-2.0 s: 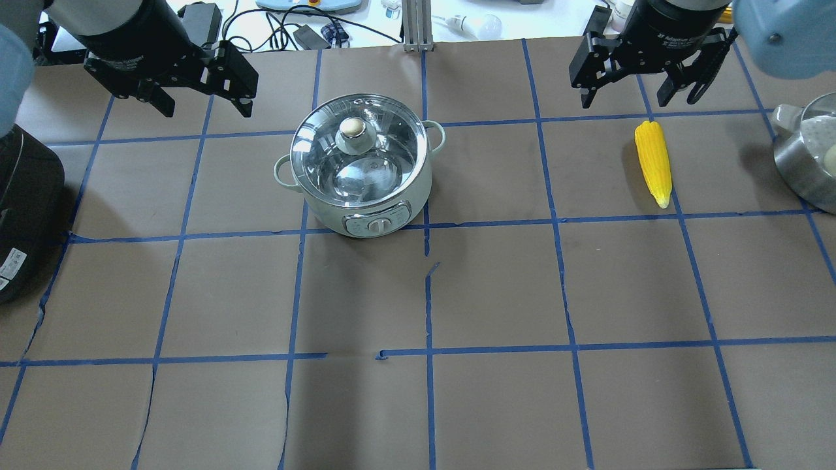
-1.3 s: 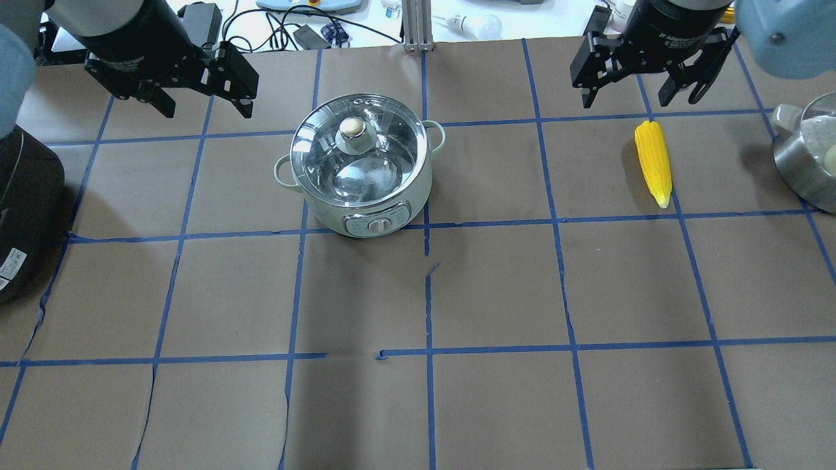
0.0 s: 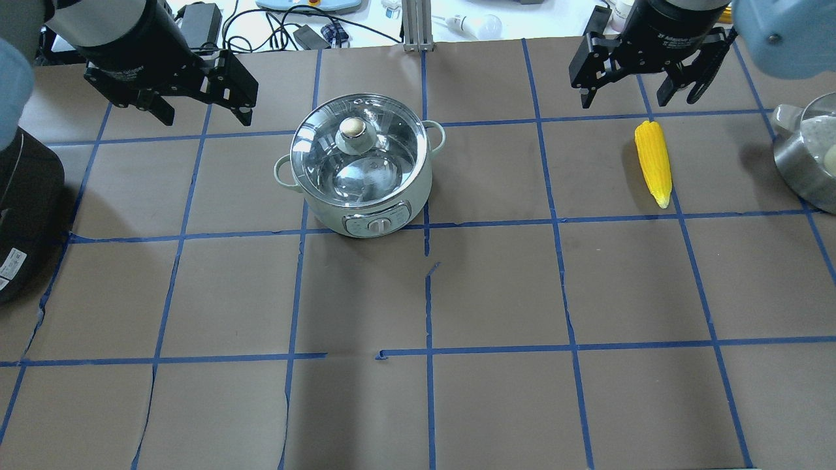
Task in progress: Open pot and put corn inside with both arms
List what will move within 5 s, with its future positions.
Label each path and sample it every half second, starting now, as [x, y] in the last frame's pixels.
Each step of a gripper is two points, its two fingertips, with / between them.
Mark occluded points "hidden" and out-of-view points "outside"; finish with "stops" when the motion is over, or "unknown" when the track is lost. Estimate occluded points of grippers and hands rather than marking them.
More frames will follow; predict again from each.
glass pot lid: [358, 149] [358, 149] [358, 149] [358, 149] [358, 149] [358, 149] [358, 149] [360, 150] [342, 137] [265, 133] [191, 158]
robot's left gripper: [176, 120]/[247, 119] [176, 120]/[247, 119] [180, 119]/[250, 117] [192, 112]/[261, 108] [278, 109]/[336, 103] [325, 123]/[376, 119] [335, 130]/[378, 127] [342, 128]/[370, 126] [335, 116]/[362, 114] [249, 96]/[277, 95] [166, 129]/[192, 129]
robot's right gripper: [586, 103]/[656, 101] [587, 103]/[657, 101] [587, 104]/[657, 102] [587, 104]/[657, 103] [587, 105]/[657, 104] [605, 100]/[674, 99] [657, 112]/[720, 113] [671, 139]/[723, 138] [647, 154]/[692, 152] [636, 157]/[676, 156] [644, 155]/[664, 154]

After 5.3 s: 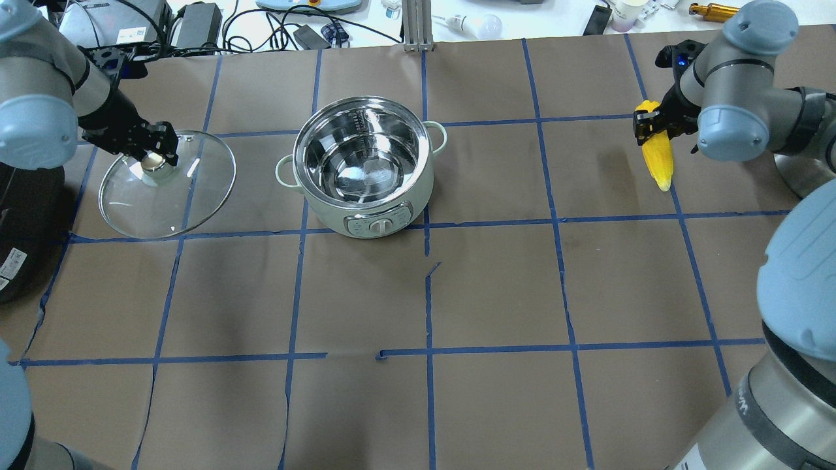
glass pot lid: [167, 184] [177, 210] [179, 217] stops
yellow corn cob: [656, 145] [593, 98] [503, 91] [418, 114] [348, 148] [340, 165] [349, 165] stops
robot's left gripper: [150, 161]/[175, 161] [160, 191]/[183, 191] [163, 197]/[186, 197] [161, 202]/[183, 201] [151, 200]/[186, 199] [134, 182]/[179, 182] [119, 156]/[170, 155] [116, 138]/[176, 134] [170, 137]/[235, 130] [208, 137]/[276, 134] [191, 99]/[261, 95]
robot's right gripper: [641, 139]/[661, 138] [584, 86]/[605, 85] [489, 84]/[508, 86] [405, 94]/[423, 98] [347, 136]/[364, 139] [335, 155]/[353, 156] [324, 141]/[373, 144] [380, 109]/[433, 112] [508, 70]/[569, 71] [587, 78]/[656, 78] [590, 82]/[660, 82]

